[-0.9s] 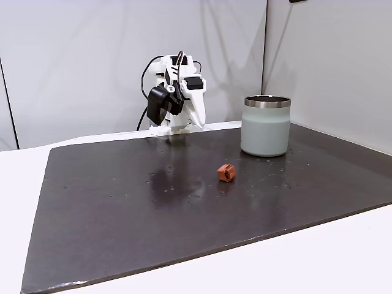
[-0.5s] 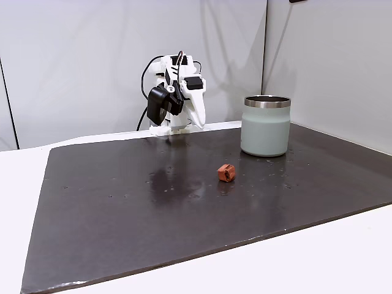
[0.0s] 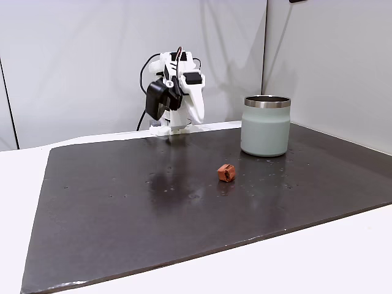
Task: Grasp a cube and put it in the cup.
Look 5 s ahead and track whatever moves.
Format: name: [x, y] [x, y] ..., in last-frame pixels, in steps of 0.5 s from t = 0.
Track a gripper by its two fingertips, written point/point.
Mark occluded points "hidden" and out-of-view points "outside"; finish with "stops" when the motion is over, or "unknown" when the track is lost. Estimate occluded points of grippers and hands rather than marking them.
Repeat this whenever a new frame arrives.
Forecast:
small reddish-brown cube: [226, 173] [226, 173] [226, 173] [226, 173] [226, 173] [226, 173] [226, 173] [226, 173] [226, 173] [224, 172] [221, 165]
gripper: [200, 124]/[200, 124] [208, 81]/[208, 81] [204, 87]/[204, 87] [217, 119]/[217, 119] [231, 137]/[231, 137] [228, 140]/[228, 140] [227, 142]/[233, 141] [220, 154]/[241, 157] [215, 169]/[234, 175] [219, 179]/[237, 186] [219, 179]/[225, 181]

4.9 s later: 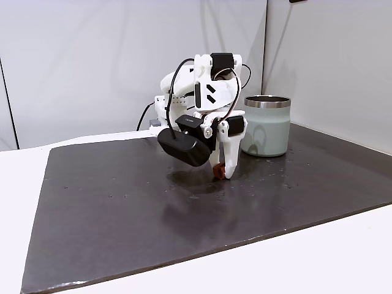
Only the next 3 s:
small reddish-brown cube: [221, 171] [220, 139] [220, 102] [224, 59] [239, 67] [253, 75] [262, 80]
gripper: [220, 179]/[226, 181] [218, 172]/[223, 173] [220, 108]/[225, 107] [223, 67]/[229, 64] [250, 76]/[256, 74] [261, 85]/[268, 83] [259, 84]/[278, 81]

